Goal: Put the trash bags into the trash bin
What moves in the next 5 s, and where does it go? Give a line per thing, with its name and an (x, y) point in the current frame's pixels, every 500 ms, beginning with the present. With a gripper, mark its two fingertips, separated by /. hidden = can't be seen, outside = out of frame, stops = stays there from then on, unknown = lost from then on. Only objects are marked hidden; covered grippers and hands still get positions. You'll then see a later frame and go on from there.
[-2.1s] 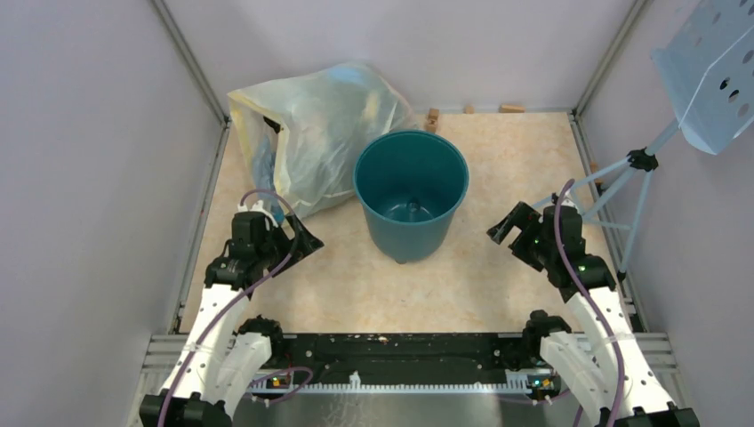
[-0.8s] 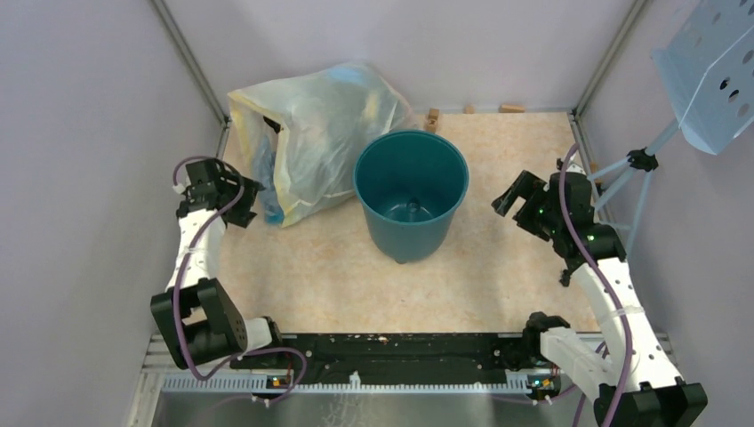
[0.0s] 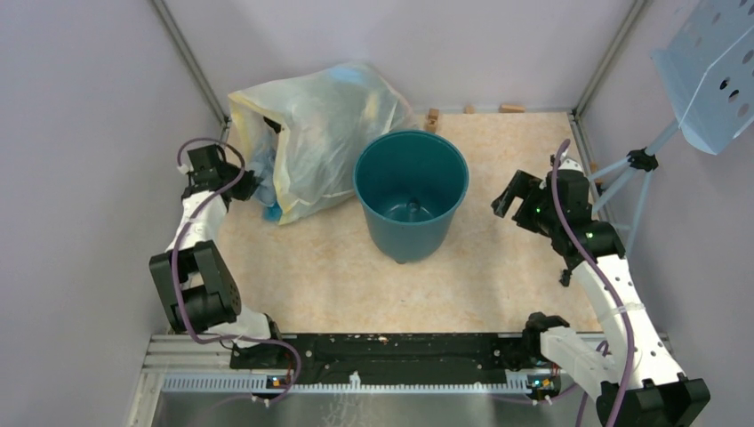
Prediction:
light blue trash bag: (263, 171) (251, 156) (258, 122) (306, 127) (326, 157) (329, 173) (345, 192) (367, 218) (406, 246) (424, 216) (430, 215)
teal trash bin: (411, 195) (411, 195) (411, 195) (411, 195) (412, 195) (411, 170) (417, 149) (426, 143) stops
robot's left gripper: (260, 180)/(260, 180) (227, 147)/(227, 147) (251, 107)/(251, 107) (307, 108)/(307, 108) (318, 135)/(318, 135) (323, 149)/(323, 149) (336, 163)/(336, 163) (359, 200)/(359, 200) (406, 232)/(406, 232) (427, 193)/(427, 193) (393, 193)/(393, 193)
robot's right gripper: (494, 203)/(525, 215) (489, 196)/(518, 209) (483, 151)/(502, 158) (461, 166)/(476, 169) (456, 164)/(460, 164) (460, 141)/(461, 141) (464, 111)/(483, 114) (464, 126)/(491, 128) (451, 242)/(469, 240) (450, 244)/(453, 243) (487, 233)/(487, 233)

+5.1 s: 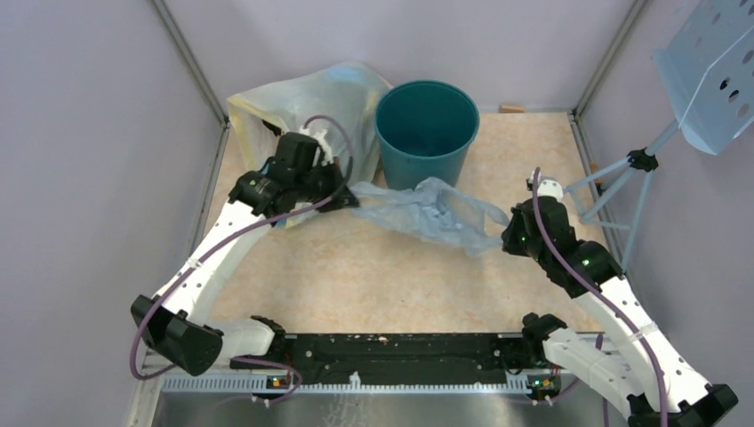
light blue trash bag: (431, 215) (419, 222) (418, 228) (424, 236) (436, 243) (432, 248) (429, 254) (424, 256) (413, 245) (404, 229) (402, 215)
robot's left gripper: (358, 203)/(358, 203) (322, 224)/(322, 224) (315, 218)/(315, 218) (369, 213)/(369, 213) (372, 216)/(372, 216) (372, 220)/(372, 220) (376, 214)/(376, 214) (382, 185)/(382, 185) (383, 177)/(383, 177) (369, 185)/(369, 185) (353, 160)/(353, 160)
robot's right gripper: (504, 233)/(504, 233) (516, 226)/(516, 226) (512, 221)/(513, 221) (468, 223)/(491, 221) (460, 208)/(477, 204) (435, 242)/(435, 242) (404, 250)/(404, 250) (393, 250)/(393, 250) (384, 256)/(384, 256) (382, 253)/(382, 253) (383, 234)/(384, 234)

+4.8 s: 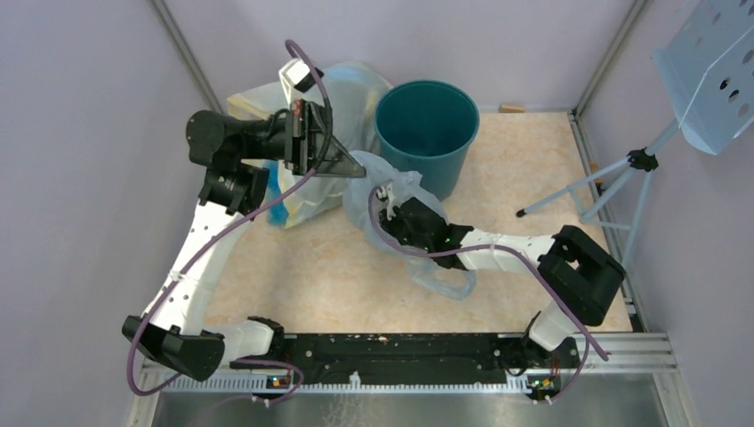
light blue trash bag: (401, 217) (406, 210) (415, 209) (421, 213) (420, 211) (431, 205) (437, 200) (427, 181) (407, 192) (412, 200) (406, 227)
robot's left gripper: (364, 170)/(364, 170) (357, 162)/(357, 162) (372, 165)/(372, 165) (353, 145)/(353, 145) (351, 138)/(351, 138) (337, 166)/(337, 166) (337, 207)/(337, 207) (323, 199)/(323, 199) (312, 174)/(312, 174) (297, 169)/(297, 169) (324, 176)/(324, 176)
robot's right gripper: (378, 232)/(378, 232) (387, 236)/(387, 236) (399, 215)/(402, 213) (407, 230)/(423, 217) (396, 231)/(419, 216) (385, 199)/(408, 178) (379, 175)/(403, 152) (394, 155)/(421, 139) (393, 229)/(419, 219) (418, 211)/(445, 199) (363, 212)/(382, 206)

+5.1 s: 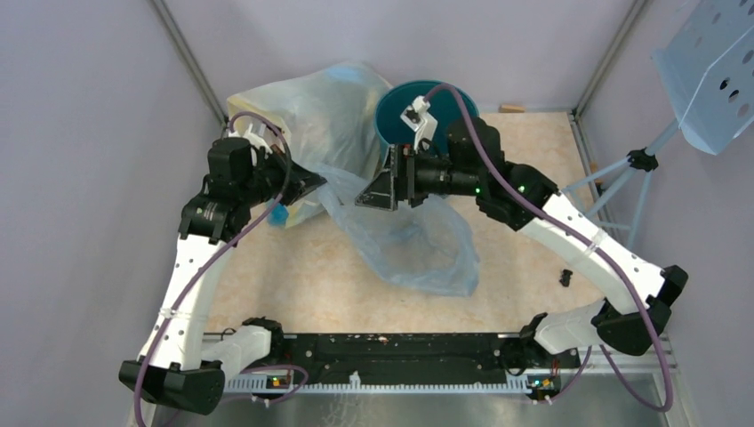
light blue trash bag: (404, 235) (392, 231) (390, 231) (391, 232) (403, 240) (417, 252) (442, 257) (446, 268) (446, 276) (449, 281) (456, 278)
robot's left gripper: (324, 179)/(324, 179) (320, 178)/(320, 178) (322, 179)/(322, 179) (311, 184)/(316, 181) (305, 165)/(306, 165) (387, 217)/(387, 217) (417, 247)/(417, 247) (434, 256)/(434, 256) (434, 254)/(434, 254) (432, 252)/(432, 252) (435, 260)/(435, 260)
robot's right gripper: (356, 200)/(375, 194) (409, 205)/(440, 193) (442, 265)/(470, 255) (448, 248)/(448, 247) (442, 243)/(442, 243) (445, 233)/(445, 233) (439, 223)/(439, 223) (439, 235)/(439, 235) (442, 254)/(442, 254) (436, 252)/(436, 252) (438, 229)/(438, 229)

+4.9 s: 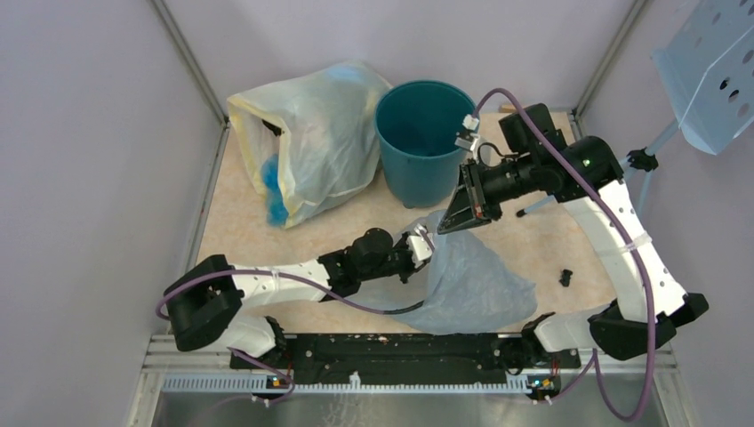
light blue trash bag: (456, 278) (461, 275) (467, 260) (461, 246) (446, 242) (438, 234) (420, 218) (395, 215) (386, 218) stops
robot's left gripper: (435, 259)/(435, 259) (459, 265)/(459, 265) (472, 277)/(472, 277) (442, 297)/(442, 297) (412, 300)/(412, 300) (418, 245)/(423, 250) (376, 250)/(385, 258) (355, 211)/(365, 216) (386, 186)/(408, 200) (294, 208)/(331, 204) (280, 265)/(316, 257)
robot's right gripper: (439, 231)/(439, 231) (427, 220)/(427, 220) (422, 202)/(422, 202) (427, 162)/(428, 162) (445, 146)/(445, 146) (457, 183)/(457, 183) (477, 166)/(477, 166) (471, 177)/(471, 177) (467, 183)/(467, 183) stops

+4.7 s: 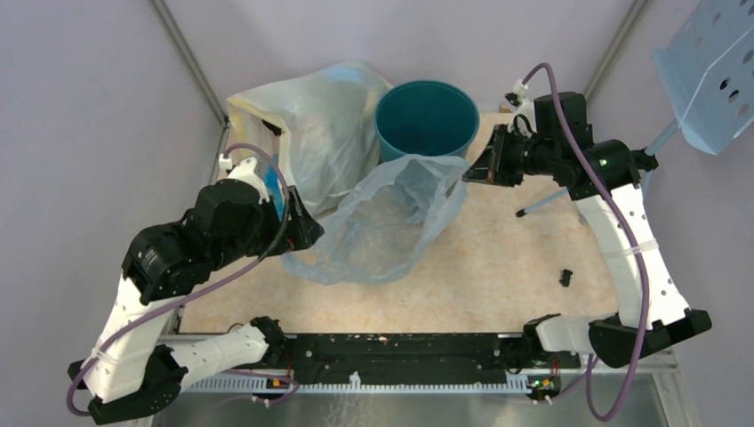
light blue trash bag: (382, 222) (385, 223) (368, 201) (362, 135) (397, 100) (428, 96) (426, 79) (428, 68) (451, 85) (440, 92) (433, 92)
robot's left gripper: (284, 236)/(321, 229) (282, 266)/(317, 258) (318, 224)/(318, 224) (271, 82)/(271, 82) (394, 54)/(394, 54) outside outside outside (431, 18)/(431, 18) (434, 24)/(434, 24) (430, 28)/(430, 28)
robot's right gripper: (465, 176)/(465, 176) (463, 184)/(463, 184) (453, 174)/(453, 174) (460, 57)/(460, 57) (510, 26)/(510, 26) (548, 40)/(548, 40) outside (543, 7)/(543, 7) (556, 29)/(580, 40) (488, 53)/(512, 48) (422, 70)/(443, 58)

